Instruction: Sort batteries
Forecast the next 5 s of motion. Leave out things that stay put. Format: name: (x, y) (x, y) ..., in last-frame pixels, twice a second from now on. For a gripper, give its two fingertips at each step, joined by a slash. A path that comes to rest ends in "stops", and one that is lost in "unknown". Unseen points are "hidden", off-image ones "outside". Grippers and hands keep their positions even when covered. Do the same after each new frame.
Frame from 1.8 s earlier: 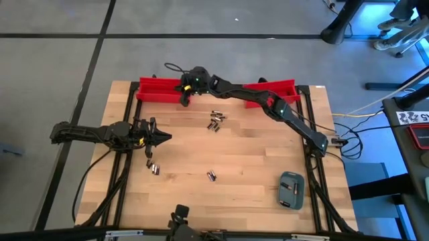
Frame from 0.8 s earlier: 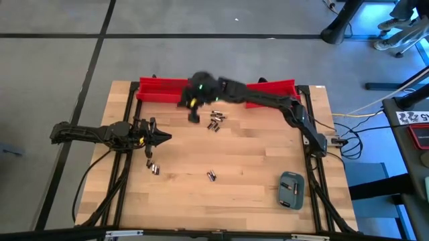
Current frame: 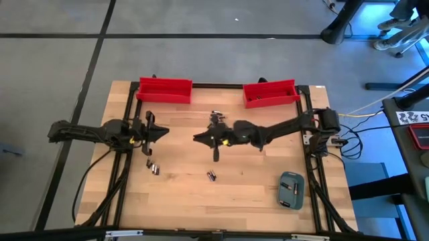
small dark battery: (194, 138) (194, 139) (194, 137) (195, 137) (195, 135) (197, 130) (198, 125) hidden hidden hidden hidden
robot's left gripper: (169, 130)/(169, 130) (180, 132)/(180, 132) (202, 134)/(201, 144) (202, 135)/(201, 145) (202, 137)/(202, 138) (203, 135)/(203, 136) (194, 113)/(194, 114) (163, 92)/(164, 92) (159, 94)/(160, 95) (158, 91)/(162, 93) (152, 77)/(157, 79)
robot's right gripper: (194, 137)/(194, 136) (195, 138)/(195, 137) (195, 136)/(195, 135) (195, 134)/(195, 133) (195, 136)/(195, 135) (197, 135)/(198, 127) (220, 125)/(222, 118) (226, 128)/(229, 122) (227, 129)/(229, 123) (227, 129)/(229, 123) (231, 127)/(234, 120)

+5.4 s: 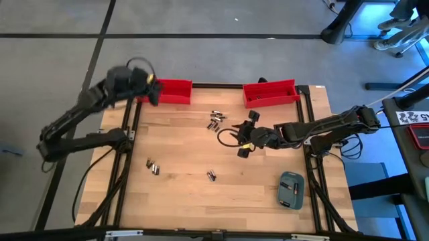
robot's left gripper: (161, 84)/(164, 87) (181, 123)/(182, 127) (183, 143)/(183, 145) (185, 147)/(186, 149) (186, 148)/(187, 150) (186, 147)/(187, 149) (186, 146)/(187, 148) (186, 146)/(187, 148) (186, 148)/(187, 150) (185, 151)/(186, 153) (186, 154)/(187, 156)
robot's right gripper: (230, 134)/(232, 127) (220, 146)/(221, 140) (215, 173)/(213, 161) (217, 169)/(215, 154) (220, 142)/(218, 131) (217, 133)/(216, 127) (218, 133)/(218, 127) (219, 128)/(219, 123) (209, 176)/(206, 170) (210, 184)/(208, 179) (207, 182)/(206, 176)

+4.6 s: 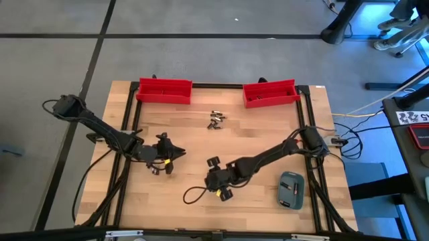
silver and black battery: hidden hidden (209, 176) (209, 176) (209, 176) (209, 176) (208, 175) (207, 175) (205, 174) (196, 152) hidden
black and copper battery: hidden hidden (210, 177) (210, 177) (210, 177) (211, 176) (212, 176) (214, 175) stops
slim silver battery: hidden hidden (213, 174) (213, 174) (213, 174) (213, 174) (214, 173) (216, 172) (218, 171) (221, 168) (221, 166)
robot's left gripper: (185, 151)/(186, 153) (186, 155)/(187, 157) (199, 168)/(199, 168) (204, 162)/(202, 170) (211, 166)/(208, 175) (209, 172)/(205, 181) (209, 172)/(205, 180) (207, 174)/(206, 177) (205, 177)/(205, 178) (194, 150)/(194, 151) (165, 90)/(165, 90)
robot's right gripper: (211, 183)/(209, 177) (207, 178)/(206, 172) (227, 163)/(228, 157) (232, 170)/(233, 165) (228, 168)/(229, 162) (226, 167)/(228, 162) (226, 167)/(228, 161) (226, 167)/(228, 161) (226, 167)/(228, 161) (226, 162)/(228, 156) (222, 135)/(223, 129)

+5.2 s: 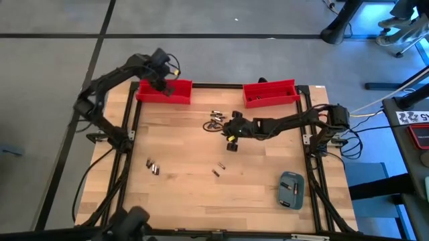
black and copper battery: (215, 173) (213, 175) (208, 181) hidden hidden hidden hidden hidden hidden hidden hidden
robot's left gripper: (162, 89)/(162, 90) (164, 89)/(165, 89) (164, 82)/(168, 85) (175, 112)/(176, 114) (175, 130)/(176, 132) (174, 134)/(174, 135) (182, 147)/(182, 148) (186, 151)/(186, 152) (189, 139)/(189, 140) (191, 124)/(192, 125) (188, 110)/(189, 111)
robot's right gripper: (221, 134)/(222, 129) (221, 139)/(221, 134) (222, 146)/(223, 140) (199, 192)/(198, 186) (196, 193)/(198, 187) (202, 189)/(203, 185) (213, 174)/(213, 173) (220, 152)/(220, 151) (223, 122)/(223, 121) (255, 89)/(255, 89) (258, 93)/(258, 92)

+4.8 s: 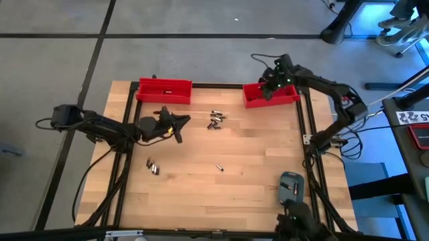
robot's left gripper: (190, 116)/(190, 117) (187, 108)/(188, 109) (187, 107)/(188, 108) (187, 107)/(188, 108) (187, 107)/(188, 108) (188, 109)/(188, 110) (188, 109)/(188, 110) (188, 113)/(189, 113) (193, 134)/(194, 135) stops
robot's right gripper: (259, 89)/(259, 89) (261, 96)/(261, 95) (261, 97)/(262, 96) (263, 96)/(265, 92) (260, 87)/(264, 81) (248, 113)/(249, 106) (243, 106)/(245, 98) (221, 132)/(219, 125) (217, 140)/(217, 132) (228, 146)/(229, 138) (223, 142)/(224, 134)

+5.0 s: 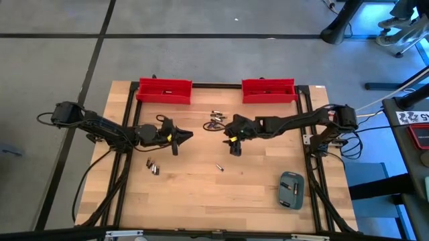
slim black battery: (217, 128) (217, 128) (217, 128) (217, 129) (222, 129) hidden hidden hidden hidden hidden (263, 92)
robot's left gripper: (193, 134)/(193, 135) (192, 130)/(193, 131) (192, 129)/(192, 130) (192, 129)/(192, 130) (192, 129)/(192, 130) (192, 129)/(192, 130) (191, 131)/(192, 132) (191, 131)/(192, 132) (191, 133)/(192, 134) (193, 136)/(193, 137) (209, 143)/(209, 149)
robot's right gripper: (223, 142)/(224, 134) (215, 149)/(215, 141) (219, 129)/(221, 122) (220, 132)/(221, 127) (224, 131)/(225, 130) (257, 88)/(258, 88) (265, 92)/(265, 92) (261, 95)/(262, 94) (262, 91)/(266, 90) (259, 86)/(263, 82) (238, 121)/(240, 116)

